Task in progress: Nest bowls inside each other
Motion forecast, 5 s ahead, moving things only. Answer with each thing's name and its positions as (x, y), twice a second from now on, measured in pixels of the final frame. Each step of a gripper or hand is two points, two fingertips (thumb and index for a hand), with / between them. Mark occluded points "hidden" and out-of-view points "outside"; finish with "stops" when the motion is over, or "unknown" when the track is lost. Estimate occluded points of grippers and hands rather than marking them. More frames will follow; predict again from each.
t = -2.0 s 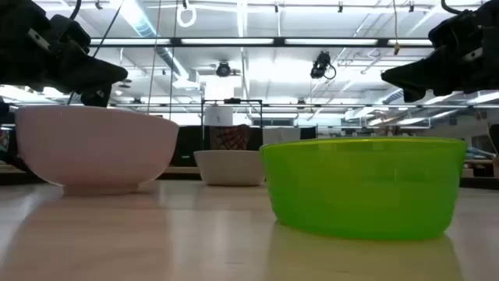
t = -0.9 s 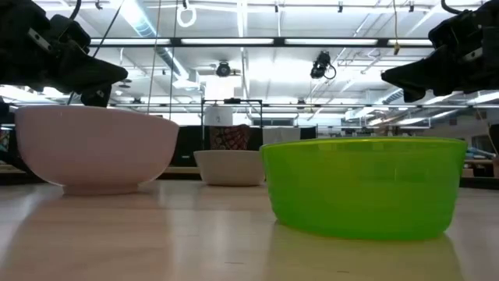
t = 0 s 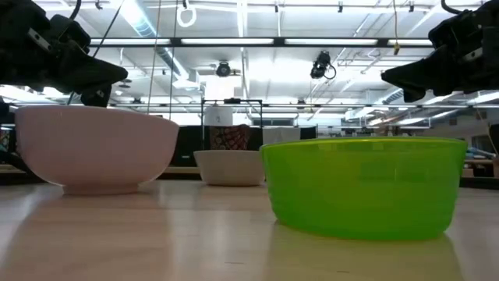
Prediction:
robot's left gripper: (125, 74)/(123, 72) (125, 74)/(123, 72) (125, 33)/(123, 32) (129, 22)/(128, 20) (146, 9)/(146, 6) outside (160, 23)/(160, 20) (160, 50)/(160, 47) (164, 53)/(165, 51) (126, 124)/(136, 119) (119, 153)/(125, 151)
robot's right gripper: (385, 76)/(381, 78) (385, 76)/(381, 78) (385, 76)/(381, 78) (375, 53)/(375, 57) (363, 52)/(364, 57) (348, 38)/(348, 43) (302, 25)/(303, 32) (293, 39)/(298, 55) (294, 50)/(300, 64) (300, 73)/(307, 86) (303, 81)/(312, 93)

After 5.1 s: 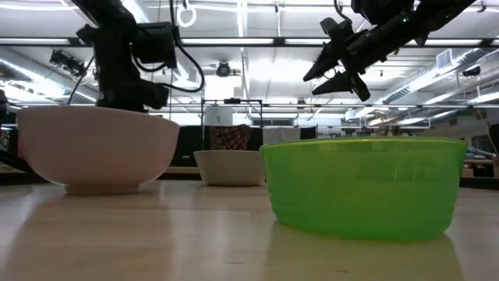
large pink bowl: (98, 149) (189, 155) (191, 155) (191, 155) (191, 155) (191, 155) (190, 155) (189, 155) (187, 155) (181, 155) (175, 155)
beige bowl: (231, 168) (238, 168) (239, 168) (239, 168) (239, 168) (251, 167) (256, 167) (260, 167) (264, 168) (264, 161) (261, 143)
robot's left gripper: (126, 158)/(132, 156) (171, 159)/(172, 159) (166, 145)/(172, 141) (156, 106)/(166, 95) (154, 91)/(164, 80) (146, 95)/(156, 84) (143, 96)/(154, 86) (145, 104)/(156, 97) (148, 122)/(159, 117) (148, 122)/(159, 114) (157, 85)/(167, 74)
robot's right gripper: (303, 81)/(312, 94) (304, 81)/(312, 94) (307, 101)/(317, 112) (292, 134)/(303, 145) (279, 147)/(295, 155) (266, 170)/(283, 177) (273, 176)/(281, 179) (295, 184)/(303, 187) (292, 174)/(300, 177) (291, 180)/(292, 180) (284, 156)/(285, 156)

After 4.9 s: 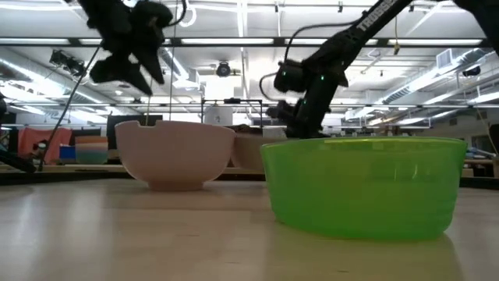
beige bowl: (263, 154) (248, 81) (205, 76) (187, 101) hidden hidden hidden hidden hidden hidden hidden
robot's left gripper: (152, 94)/(163, 84) (175, 44)/(183, 33) (176, 40)/(184, 29) (176, 43)/(184, 33) (179, 51)/(187, 42) (178, 72)/(186, 66) (174, 77)/(182, 71) (134, 95)/(139, 92) (130, 112)/(134, 109) (166, 76)/(171, 70) (180, 45)/(186, 36)
robot's right gripper: (286, 164)/(286, 164) (259, 104)/(259, 105) (214, 107)/(214, 108) (208, 125)/(209, 126) (206, 140)/(213, 144) (221, 119)/(230, 126) (274, 140)/(281, 141) (316, 158)/(321, 155) (347, 155)/(356, 154) (359, 150)/(371, 150) (336, 146)/(351, 150)

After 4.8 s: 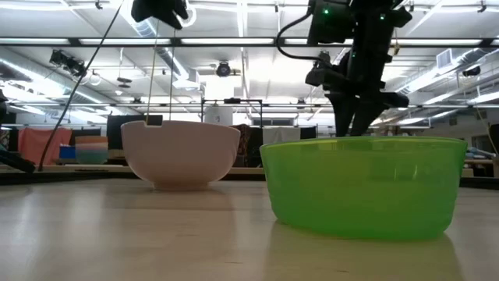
small orange bowl: hidden hidden hidden hidden hidden hidden hidden hidden hidden (254, 92) (239, 104)
robot's left gripper: (181, 31)/(187, 21) (174, 66)/(182, 56) (196, 71)/(206, 61) (168, 73)/(180, 63) (160, 74)/(172, 64) (166, 81)/(179, 71) (162, 84)/(175, 74) (150, 69)/(156, 63) (140, 64)/(143, 61) (120, 91)/(124, 85) (118, 92)/(124, 85)
robot's right gripper: (340, 140)/(353, 143) (344, 147)/(363, 152) (355, 148)/(378, 152) (332, 149)/(355, 154) (325, 170)/(348, 179) (335, 178)/(352, 184) (336, 176)/(346, 180) (330, 190)/(338, 194) (321, 186)/(326, 188) (279, 140)/(284, 144) (246, 117)/(250, 119)

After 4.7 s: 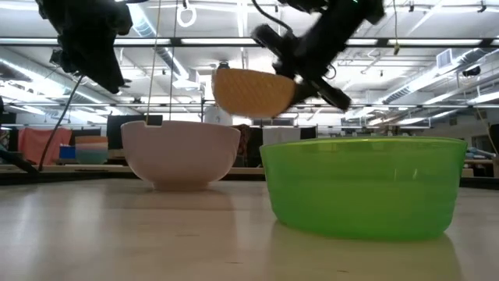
large pink bowl: (180, 155) (186, 154) (192, 154) (195, 154) (201, 154) stops
small orange bowl: (254, 92) (229, 111) (205, 130) (193, 136) hidden hidden hidden hidden hidden hidden hidden
robot's left gripper: (118, 92)/(123, 85) (115, 93)/(122, 84) (111, 93)/(119, 83) (116, 89)/(124, 78) (116, 89)/(125, 78) (120, 88)/(127, 77) (130, 82)/(134, 71) (139, 81)/(145, 74) (144, 82)/(152, 77) (142, 109)/(153, 102) (142, 106)/(151, 98)
robot's right gripper: (266, 114)/(271, 118) (229, 125)/(233, 127) (210, 147)/(214, 149) (205, 144)/(209, 146) (214, 149)/(220, 152) (214, 150)/(222, 154) (220, 149)/(226, 151) (211, 107)/(221, 112) (231, 106)/(243, 113) (310, 99)/(320, 109) (316, 140)/(326, 147)

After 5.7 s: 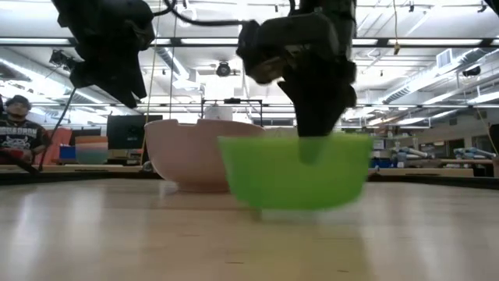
large pink bowl: (205, 155) (205, 155) (205, 155) (214, 155) (225, 155) (249, 155) (272, 155) stops
translucent green bowl: (295, 172) (239, 86) (220, 136) (227, 136) (233, 136) hidden hidden hidden hidden hidden hidden
red bowl: (10, 156) hidden (2, 160) (34, 151) (70, 144) (118, 145) (167, 146) (178, 149) (190, 152) stops
hand on the left: outside outside outside outside (60, 136)/(66, 147) (104, 137)/(109, 150) (148, 138)/(152, 152) (169, 139)/(168, 148) (190, 139)/(184, 144) (210, 137)/(203, 139) (201, 140)/(194, 143)
hand on the right: (25, 151)/(23, 159) outside outside outside outside outside outside outside (236, 102)/(229, 105) outside outside
robot's left gripper: (136, 106)/(144, 97) (128, 108)/(137, 99) (125, 108)/(134, 98) (126, 109)/(136, 99) (141, 103)/(152, 91) (149, 138)/(162, 131) (202, 131)/(217, 118) (213, 49)/(221, 30) (220, 2)/outside outside (136, 4)/(135, 2)
robot's right gripper: (310, 162)/(311, 162) (263, 99)/(264, 99) (237, 137)/(237, 137) (250, 145)/(250, 145) (251, 140)/(261, 145) (281, 79)/(290, 85) (337, 69)/(346, 75) outside/(323, 13) outside outside outside

